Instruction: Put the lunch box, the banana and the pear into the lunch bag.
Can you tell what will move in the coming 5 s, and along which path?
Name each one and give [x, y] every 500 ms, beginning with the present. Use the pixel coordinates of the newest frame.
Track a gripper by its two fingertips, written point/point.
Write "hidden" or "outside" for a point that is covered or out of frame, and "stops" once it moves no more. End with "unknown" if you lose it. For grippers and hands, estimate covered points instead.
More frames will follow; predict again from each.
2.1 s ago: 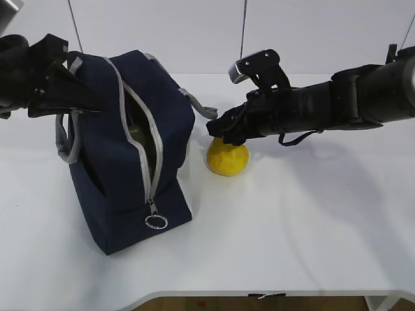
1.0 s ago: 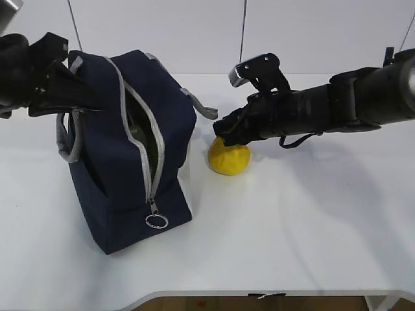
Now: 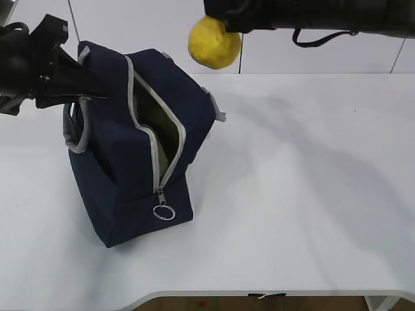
yellow pear: [215, 42] [172, 26] [156, 84] [147, 117] hidden [148, 143] stops
robot's right gripper: [207, 6]/[217, 1] outside [130, 56]/[138, 50] [128, 87]/[138, 78] [122, 85]/[140, 74] [131, 35]/[154, 35] [154, 37]/[180, 41] [179, 39]/[202, 46] [179, 53]/[202, 59] [163, 49]/[185, 59] [157, 64]/[178, 72]

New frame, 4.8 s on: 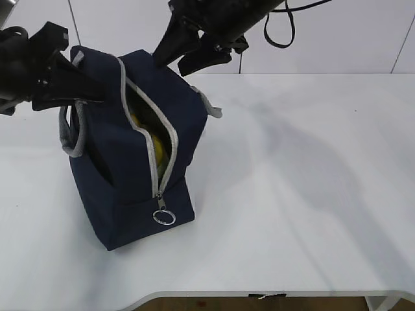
navy zippered lunch bag: [134, 144] [134, 144] [134, 143] [134, 143] [133, 143] [135, 137] [169, 129] [234, 128] [268, 126] [279, 127] [283, 123]
robot's left gripper: [111, 90]/[112, 89] [109, 87]/[110, 87] [108, 86]/[108, 85] [108, 86]/[108, 85] [106, 83]/[106, 83] [105, 81]/[106, 80] [143, 75]/[143, 74] [220, 68]/[221, 68] [270, 73]/[271, 73] [277, 73]/[278, 73] [278, 67]/[278, 67]
robot's right gripper: [157, 60]/[179, 68] [163, 67]/[177, 72] [163, 67]/[174, 70] [163, 69]/[174, 72] [161, 72]/[164, 73] [163, 72]/[163, 73] [193, 66]/[193, 66] [260, 50]/[260, 50] [307, 72]/[307, 72] [313, 68]/[314, 68] [313, 60]/[314, 60]

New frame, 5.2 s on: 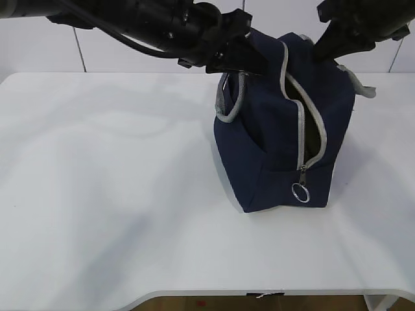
navy zippered lunch bag: [283, 121] [284, 119] [282, 123] [281, 127] stops
robot's left gripper: [277, 65]/[277, 65] [275, 67]/[275, 67] [277, 79]/[277, 79] [277, 80]/[277, 80] [277, 80]/[277, 80] [277, 80]/[277, 80] [277, 81]/[278, 81] [278, 81]/[278, 81] [278, 81]/[278, 81] [279, 83]/[279, 83] [280, 85]/[280, 85]
robot's right gripper: [313, 55]/[314, 55] [315, 62]/[315, 62] [305, 59]/[322, 63] [317, 11]/[340, 14] [340, 18]/[364, 22] [354, 91]/[377, 85] [349, 203]/[368, 182] [341, 219]/[358, 192] [326, 218]/[341, 190] [312, 240]/[322, 210] [304, 231]/[315, 205]

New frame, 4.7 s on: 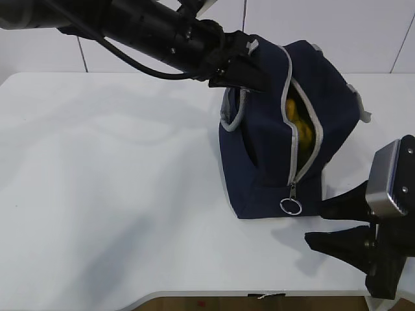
robot's right gripper: [308, 243]/[317, 213] [303, 228]/[314, 203] [291, 231]/[301, 208] [280, 233]/[289, 213] [276, 226]/[284, 207] [279, 219]/[281, 213] [284, 218]/[284, 218] [282, 218]/[283, 217] [280, 221]/[284, 213] [280, 221]/[284, 213] [281, 217]/[281, 216]

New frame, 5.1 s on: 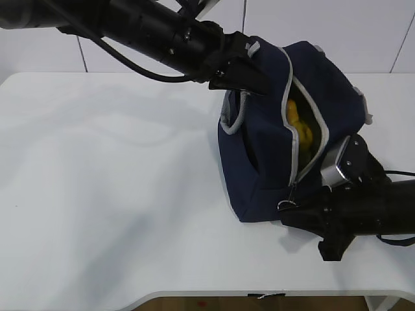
robot's left gripper: [281, 88]/[282, 88] [281, 88]/[282, 88] [281, 88]/[281, 88] [281, 88]/[281, 87] [281, 88]/[281, 87] [280, 86]/[281, 86] [272, 88]/[290, 81] [269, 83]/[293, 76] [257, 76]/[280, 75] [242, 127]/[259, 135] [279, 130]/[302, 140]
robot's right gripper: [281, 217]/[281, 216] [295, 208]/[295, 208] [303, 211]/[303, 210] [307, 186]/[307, 186] [314, 162]/[315, 162] [321, 131]/[322, 131] [324, 129]/[324, 129] [323, 130]/[323, 130] [323, 130]/[323, 130] [317, 124]/[317, 124] [316, 111]/[316, 111]

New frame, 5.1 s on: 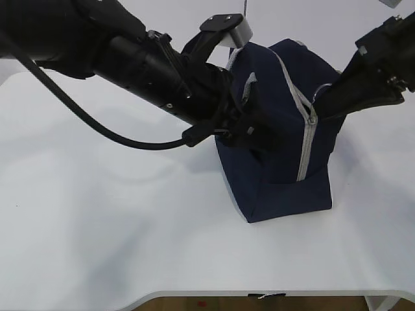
navy zippered lunch bag: [279, 130] [279, 129] [280, 130] [280, 130] [281, 131] [281, 132] [281, 132] [281, 132] [278, 136] [274, 142] [269, 147]
robot's left gripper: [274, 133]/[297, 144] [258, 133]/[278, 145] [269, 119]/[291, 128] [282, 120]/[293, 124] [286, 127]/[286, 127] [285, 129]/[285, 129] [283, 128]/[283, 128] [282, 132]/[282, 132] [281, 136]/[281, 136] [263, 164]/[264, 164] [242, 172]/[242, 172]
robot's right gripper: [316, 111]/[316, 111] [316, 111]/[316, 112] [315, 111]/[316, 111] [315, 111]/[316, 111] [315, 101]/[315, 101] [300, 64]/[301, 64] [287, 49]/[288, 49] [294, 17]/[294, 17] [283, 20]/[283, 20] [272, 32]/[273, 32] [278, 46]/[278, 46]

